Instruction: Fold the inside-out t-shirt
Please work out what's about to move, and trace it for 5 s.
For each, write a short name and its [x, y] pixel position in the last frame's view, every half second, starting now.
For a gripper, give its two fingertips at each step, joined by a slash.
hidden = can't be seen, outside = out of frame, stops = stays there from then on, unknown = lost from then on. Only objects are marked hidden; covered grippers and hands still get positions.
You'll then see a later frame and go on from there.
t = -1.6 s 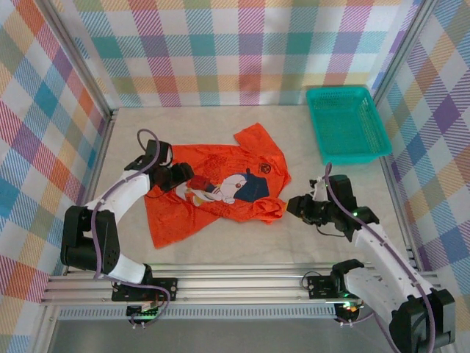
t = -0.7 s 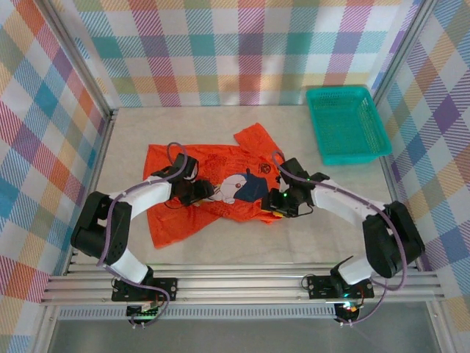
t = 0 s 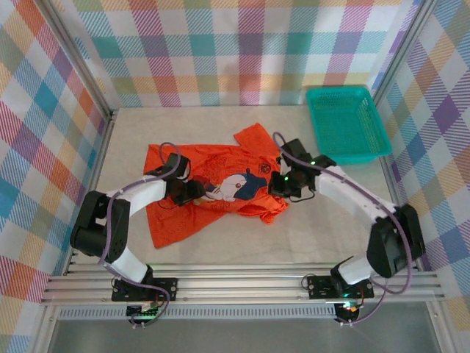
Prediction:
orange t-shirt: [214, 182] [214, 182] [213, 182] [213, 183] [220, 173] [226, 163] [226, 159] [227, 155] stops
robot's left gripper: [191, 199]/[201, 194] [182, 195]/[191, 191] [179, 195]/[188, 190] [174, 188]/[186, 182] [185, 186]/[196, 180] [188, 158]/[200, 152] [175, 201]/[185, 194] [175, 200]/[181, 193] [181, 196]/[181, 196] [169, 174]/[169, 174] [168, 179]/[168, 179]
robot's right gripper: [271, 192]/[271, 192] [271, 183]/[271, 183] [265, 196]/[265, 196] [259, 183]/[273, 188] [254, 168]/[266, 174] [272, 132]/[284, 138] [262, 143]/[276, 149] [274, 168]/[288, 173] [277, 180]/[290, 185] [274, 200]/[285, 205] [272, 188]/[272, 188]

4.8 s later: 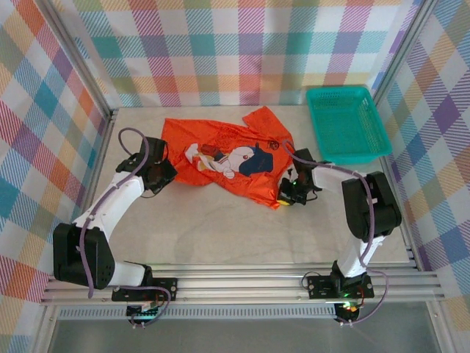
orange t-shirt: [229, 154] [229, 154] [229, 155] [228, 156] [228, 156] [228, 155] [229, 158] [230, 162] [234, 151] [244, 99] [234, 128]
robot's left gripper: [168, 177]/[168, 177] [170, 179]/[170, 179] [172, 181]/[172, 181] [173, 182]/[173, 182] [173, 185]/[173, 184] [172, 185]/[172, 185] [129, 109]/[129, 109] [80, 92]/[80, 91] [119, 78]/[119, 78] [114, 50]/[114, 50] [144, 157]/[144, 157]
robot's right gripper: [279, 201]/[279, 201] [249, 186]/[249, 186] [232, 202]/[244, 204] [256, 200]/[270, 205] [261, 188]/[272, 195] [267, 187]/[267, 188] [302, 107]/[302, 107] [345, 89]/[345, 89] [315, 78]/[315, 78] [319, 42]/[319, 42] [293, 145]/[293, 145]

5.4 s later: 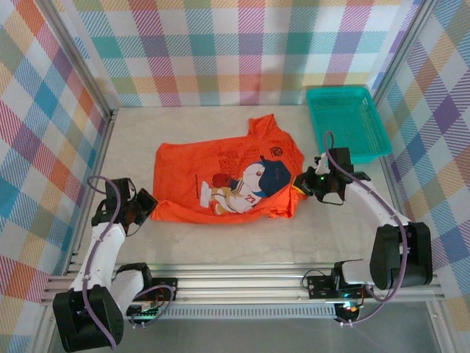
orange t-shirt: [231, 176] [231, 177] [231, 177] [231, 177] [232, 178] [236, 182] [240, 184] [241, 178] [243, 171] [242, 168] [240, 165]
robot's left gripper: [154, 202]/[154, 202] [147, 215]/[162, 197] [155, 197]/[172, 180] [163, 189]/[182, 174] [175, 177]/[193, 163] [174, 178]/[194, 165] [168, 177]/[190, 165] [176, 176]/[197, 165] [184, 146]/[203, 135] [169, 129]/[185, 122] [166, 152]/[175, 149]
robot's right gripper: [293, 184]/[293, 184] [291, 180]/[304, 191] [284, 216]/[294, 221] [290, 213]/[290, 213] [300, 213]/[300, 213] [304, 237]/[304, 237] [302, 228]/[309, 234] [275, 178]/[282, 183] [267, 147]/[274, 152] [262, 128]/[270, 132] [259, 150]/[268, 154]

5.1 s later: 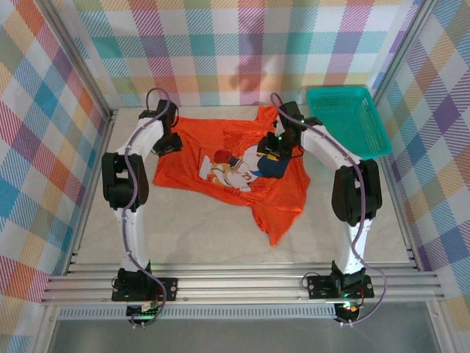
robot's left gripper: [166, 154]/[174, 152] [164, 162]/[172, 160] [164, 162]/[171, 161] [167, 163]/[167, 163] [152, 175]/[152, 175] [148, 204]/[149, 204] [139, 192]/[165, 182] [175, 179]/[198, 169] [165, 177]/[185, 165] [175, 167]/[197, 158] [174, 171]/[195, 162]
robot's right gripper: [260, 152]/[268, 156] [260, 152]/[268, 155] [260, 151]/[268, 155] [260, 152]/[268, 155] [261, 161]/[269, 164] [261, 166]/[268, 169] [262, 172]/[272, 176] [270, 206]/[280, 212] [276, 220]/[287, 226] [268, 191]/[280, 197] [266, 172]/[278, 177]

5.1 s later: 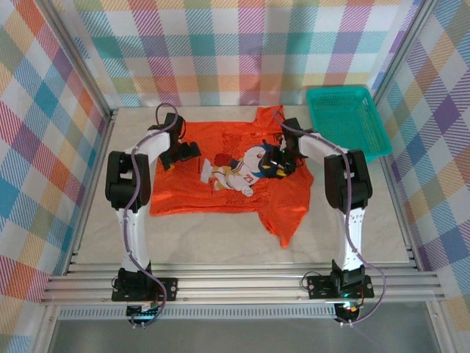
orange t-shirt: [236, 170] [235, 165] [234, 163] [234, 163] [234, 163] [235, 163] [235, 163] [231, 151] [224, 135] [211, 141] [210, 162]
robot's left gripper: [173, 166]/[195, 157] [166, 162]/[184, 153] [143, 212]/[155, 203] [149, 211]/[156, 204] [151, 210]/[151, 210] [146, 195]/[146, 195] [147, 196]/[147, 195] [134, 168]/[135, 168] [122, 112]/[122, 112] [59, 93]/[59, 93] [75, 91]/[76, 91]
robot's right gripper: [266, 167]/[278, 172] [268, 157]/[280, 163] [276, 191]/[289, 196] [277, 190]/[289, 195] [278, 199]/[290, 204] [276, 237]/[287, 239] [277, 235]/[279, 236] [288, 188]/[288, 188] [303, 115]/[303, 115] [340, 94]/[340, 94] [342, 71]/[342, 71]

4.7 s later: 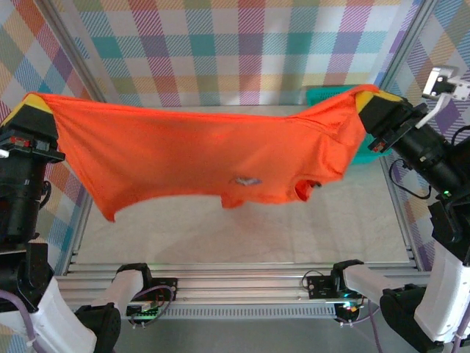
orange t-shirt: [204, 149] [214, 171] [223, 192] [225, 196] stops
robot's left gripper: [37, 93]/[37, 93] [110, 99]/[110, 99] [153, 139]/[153, 139] [151, 140]/[162, 129] [161, 141]/[176, 129] [167, 169]/[182, 158] [167, 168]/[181, 157] [166, 167]/[180, 157] [165, 168]/[179, 157] [166, 167]/[180, 157] [166, 164]/[182, 153]
robot's right gripper: [359, 89]/[359, 89] [313, 78]/[313, 78] [275, 121]/[275, 121] [267, 110]/[276, 115] [265, 134]/[271, 137] [265, 138]/[272, 141] [265, 139]/[272, 143] [265, 142]/[272, 145] [268, 140]/[268, 140] [257, 123]/[258, 123] [243, 122]/[259, 132]

